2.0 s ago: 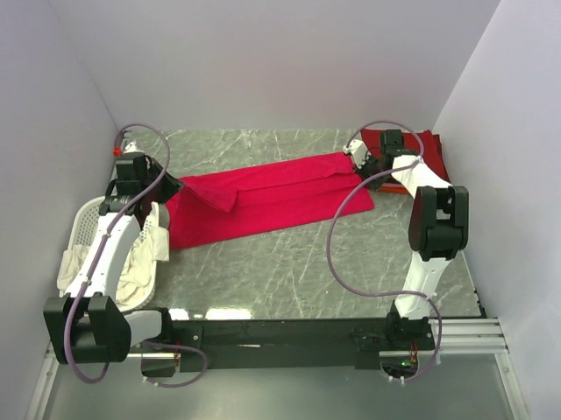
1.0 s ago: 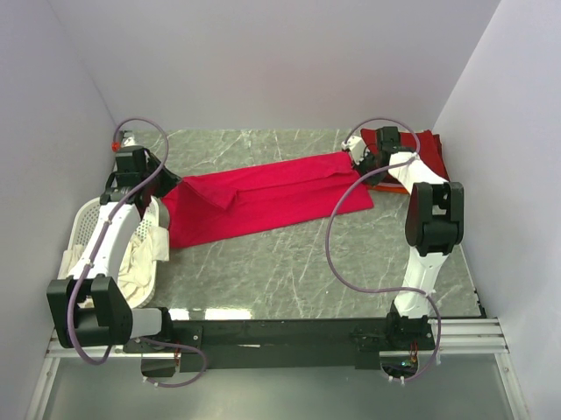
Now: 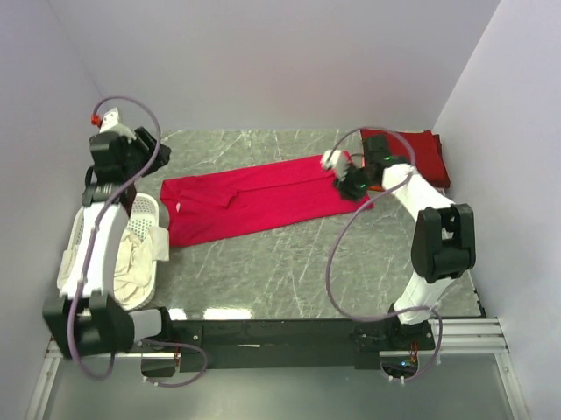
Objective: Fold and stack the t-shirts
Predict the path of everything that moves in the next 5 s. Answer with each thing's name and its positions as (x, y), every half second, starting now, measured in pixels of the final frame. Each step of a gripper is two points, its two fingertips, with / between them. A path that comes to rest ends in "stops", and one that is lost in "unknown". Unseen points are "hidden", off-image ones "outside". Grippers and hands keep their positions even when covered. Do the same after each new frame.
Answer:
bright red t-shirt: (265, 199) (264, 202) (263, 209) (262, 216) (261, 220) (262, 221) (267, 233) (272, 244) stops
robot's left gripper: (154, 157)/(168, 150) (136, 198)/(159, 188) (130, 201)/(154, 189) (133, 200)/(157, 189) (135, 200)/(159, 189) (138, 199)/(162, 189) (149, 200)/(171, 190) (170, 205)/(188, 197) (165, 202)/(185, 195) stops
robot's right gripper: (340, 199)/(343, 187) (250, 241)/(247, 224) (245, 232)/(245, 228) (244, 245)/(244, 244) (272, 265)/(272, 252) (311, 246)/(313, 235) (313, 245)/(313, 245) (314, 284)/(313, 272) (297, 223)/(300, 211) (276, 196)/(282, 189) (277, 209)/(283, 203)

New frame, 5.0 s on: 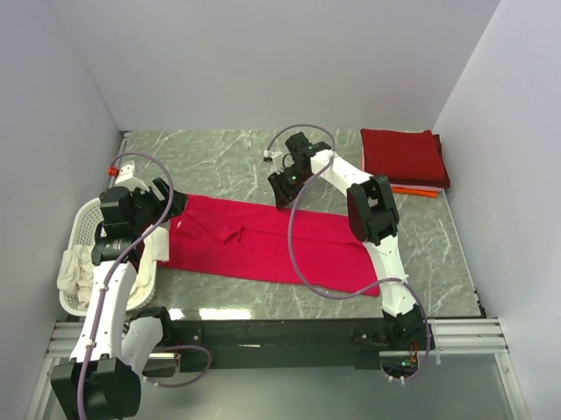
bright red t-shirt: (272, 244) (272, 244) (289, 231) (300, 224) (304, 222) (305, 222) (306, 222) (306, 222) (307, 222) (307, 222) (300, 218)
robot's left gripper: (166, 203)/(185, 196) (168, 204)/(187, 197) (195, 211)/(206, 203) (227, 188)/(231, 185) (225, 198)/(225, 198) (224, 204)/(224, 204) (221, 207)/(221, 207) (220, 208)/(220, 208) (219, 209)/(219, 209) (218, 209)/(218, 209) (216, 192)/(216, 192)
robot's right gripper: (277, 210)/(283, 204) (276, 208)/(276, 208) (303, 193)/(303, 193) (308, 182)/(313, 178) (256, 206)/(257, 195) (262, 211)/(263, 200) (258, 201)/(259, 196) (270, 196)/(271, 194) (278, 193)/(280, 191) (288, 182)/(297, 176) (305, 187)/(311, 178)

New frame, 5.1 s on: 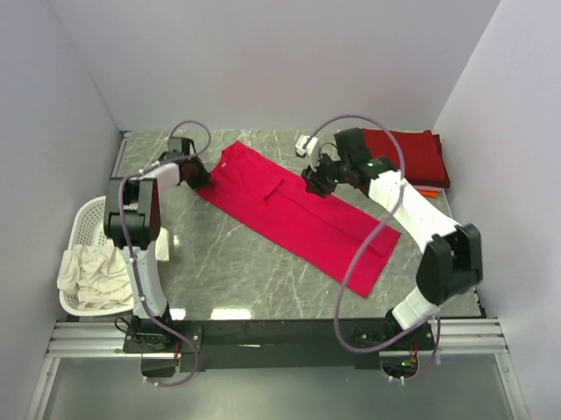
bright red t-shirt: (298, 217) (282, 207) (282, 207) (277, 210) (269, 213) (266, 214) (266, 214) (266, 214) (265, 214) (258, 215) (252, 215)
robot's left gripper: (213, 182)/(213, 182) (213, 154)/(215, 152) (170, 118)/(189, 111) (162, 182)/(186, 177) (157, 184)/(187, 184) (190, 188)/(212, 197) (223, 226)/(241, 218) (216, 214)/(224, 205) (222, 198)/(222, 198) (202, 195)/(202, 195) (207, 181)/(223, 178)
robot's right gripper: (305, 190)/(310, 179) (312, 250)/(310, 224) (301, 281)/(295, 258) (293, 272)/(295, 258) (248, 271)/(249, 267) (288, 253)/(291, 227) (317, 265)/(317, 238) (317, 257)/(318, 230) (316, 258)/(317, 233) (318, 273)/(313, 248) (319, 290)/(307, 264)

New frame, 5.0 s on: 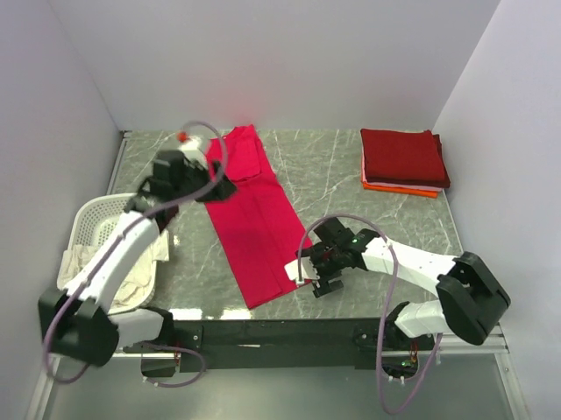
bright red t-shirt: (252, 215) (253, 216) (257, 219) (263, 224) (265, 225) (266, 225) (266, 225) (265, 222) (261, 211) (257, 201) (256, 197)
robot's left gripper: (220, 189)/(237, 189) (244, 247)/(259, 255) (260, 291)/(276, 301) (266, 306)/(280, 325) (271, 298)/(287, 317) (277, 318)/(288, 338) (286, 316)/(293, 326) (288, 318)/(288, 318) (267, 253)/(267, 253) (240, 209)/(240, 209) (237, 200)/(237, 200)
robot's right gripper: (319, 288)/(307, 263) (312, 274)/(310, 269) (324, 282)/(324, 282) (336, 295)/(336, 295) (333, 288)/(333, 288) (332, 286)/(332, 286) (332, 287)/(332, 287) (330, 281)/(330, 281) (305, 232)/(305, 232) (282, 186)/(282, 186) (280, 178)/(280, 178)

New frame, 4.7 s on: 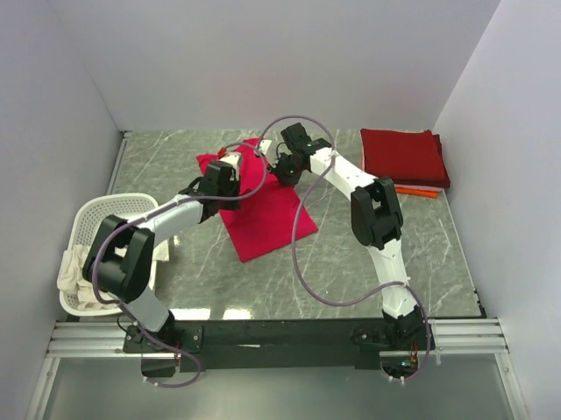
bright red t-shirt: (256, 198) (255, 196) (255, 195) (255, 195) (255, 195) (255, 195) (270, 209) (288, 226) (289, 212) (290, 198) (290, 192)
robot's left gripper: (238, 200)/(238, 200) (235, 200)/(235, 200) (231, 197)/(234, 197) (209, 170)/(225, 172) (248, 234)/(257, 250) (248, 242)/(255, 257) (247, 247)/(247, 247) (259, 271)/(259, 271) (261, 228)/(261, 228) (259, 177)/(259, 177) (262, 166)/(262, 166)
robot's right gripper: (282, 184)/(282, 184) (278, 175)/(278, 175) (276, 173)/(279, 169) (279, 172)/(289, 154) (310, 231)/(301, 210) (307, 226)/(300, 212) (305, 222)/(305, 222) (329, 275)/(329, 275) (326, 223)/(326, 223) (321, 172)/(321, 172) (321, 164)/(321, 164)

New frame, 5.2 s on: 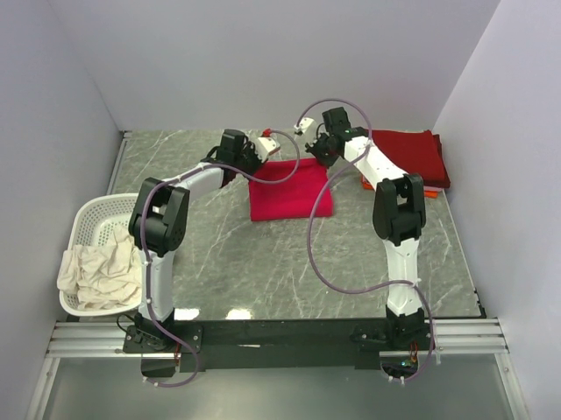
bright red t-shirt: (290, 190) (289, 188) (288, 188) (288, 188) (288, 189) (288, 189) (297, 185) (319, 170) (337, 150) (349, 130) (356, 125)
robot's left gripper: (261, 166)/(261, 166) (258, 162)/(258, 162) (240, 157)/(254, 168) (247, 144)/(261, 146) (253, 199)/(262, 196) (254, 199)/(260, 196) (240, 194)/(252, 190) (196, 183)/(217, 184) (194, 200)/(216, 203) stops
robot's right gripper: (320, 162)/(320, 162) (317, 159)/(317, 159) (313, 156)/(325, 145) (320, 163)/(335, 160) (310, 174)/(324, 175) (299, 179)/(312, 181) (313, 177)/(314, 177) (336, 148)/(337, 147) (347, 133)/(348, 132) (364, 109)/(366, 109) (382, 103)/(384, 102)

